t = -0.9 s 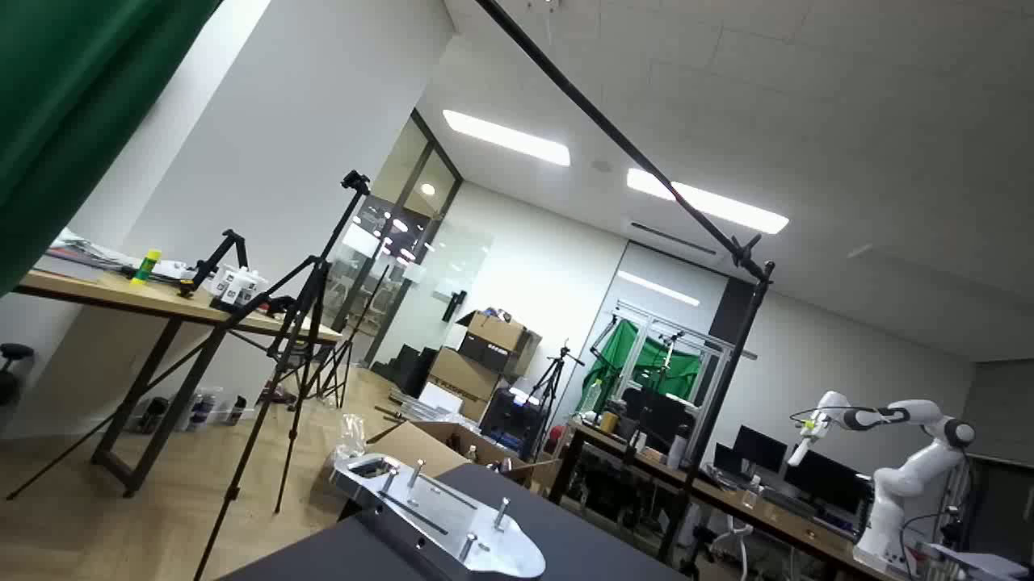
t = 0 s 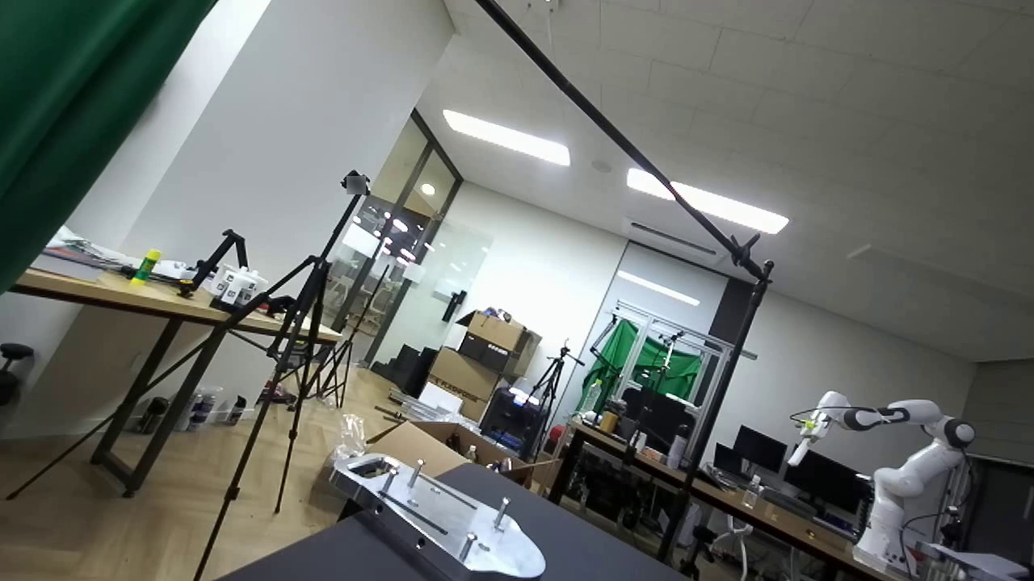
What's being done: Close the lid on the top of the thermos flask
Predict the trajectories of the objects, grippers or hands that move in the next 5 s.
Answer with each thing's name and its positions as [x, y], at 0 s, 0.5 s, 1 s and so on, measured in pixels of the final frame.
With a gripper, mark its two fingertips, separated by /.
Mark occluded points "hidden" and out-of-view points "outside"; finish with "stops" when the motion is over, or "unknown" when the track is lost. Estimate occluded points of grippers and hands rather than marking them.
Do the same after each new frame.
black robot gripper: outside outside outside outside outside outside [1023, 508]/[1032, 516] [1005, 531]/[1021, 539] [989, 543]/[1011, 552] [984, 534]/[1007, 542] [981, 528]/[1005, 536]

